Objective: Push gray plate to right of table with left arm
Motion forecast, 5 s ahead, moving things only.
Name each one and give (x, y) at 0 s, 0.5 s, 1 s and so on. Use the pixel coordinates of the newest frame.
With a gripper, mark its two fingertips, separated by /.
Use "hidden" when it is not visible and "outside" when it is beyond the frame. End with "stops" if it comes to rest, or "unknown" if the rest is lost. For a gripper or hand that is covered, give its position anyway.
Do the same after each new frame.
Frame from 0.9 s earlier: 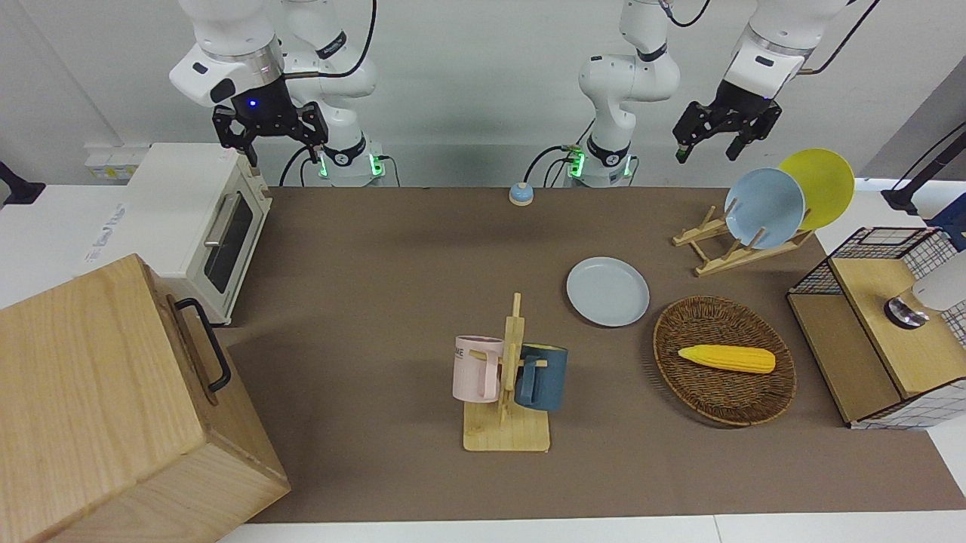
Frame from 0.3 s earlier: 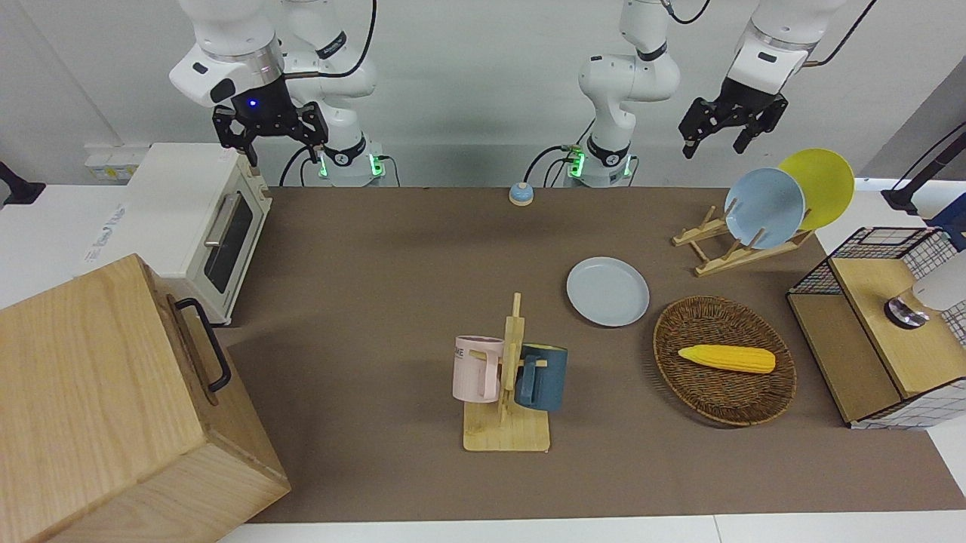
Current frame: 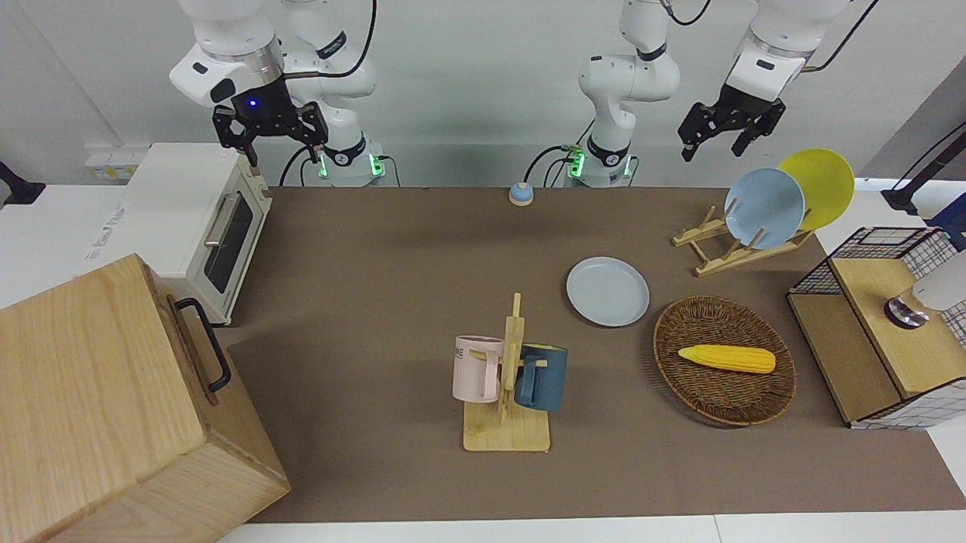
gray plate: (608, 291) (608, 291) (608, 291) (608, 291) (608, 291) (604, 289) (585, 286) (548, 282) (496, 277) (458, 274) (446, 271)
robot's left gripper: (688, 156)/(734, 151) (696, 175)/(738, 169) (675, 215)/(715, 208) (651, 252)/(686, 246) (628, 275)/(658, 270) (633, 280)/(639, 278) (624, 279)/(625, 279) (579, 272)/(580, 272) (523, 267)/(524, 267) (490, 265)/(491, 265) (466, 260)/(467, 260)

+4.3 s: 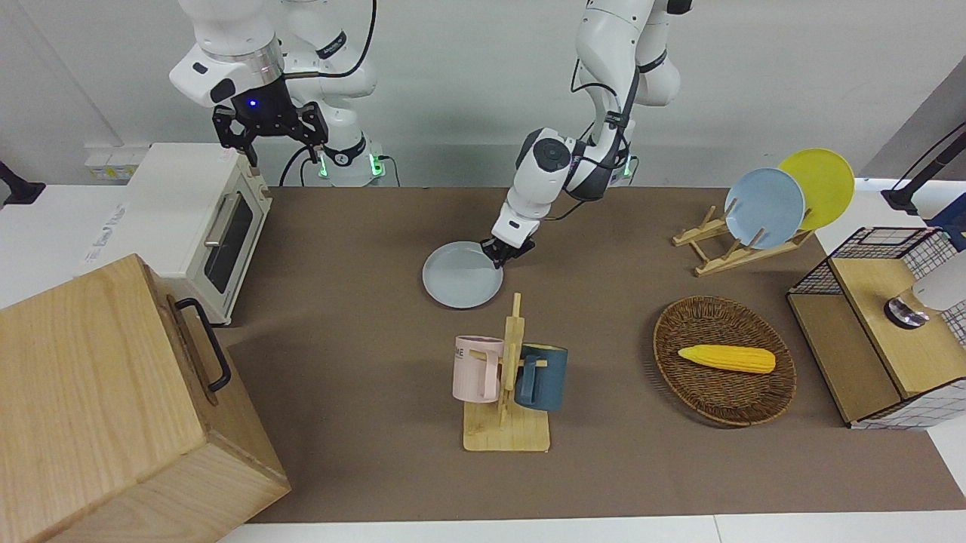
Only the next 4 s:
gray plate: (462, 275) (450, 272) (438, 269) (427, 267) stops
robot's left gripper: (497, 266)/(498, 266) (473, 261)/(474, 261) (458, 261)/(467, 260) (451, 261)/(484, 259) (495, 272)/(532, 269) (576, 264)/(615, 261) (637, 229)/(680, 227) (668, 189)/(714, 186) (682, 184)/(728, 179)

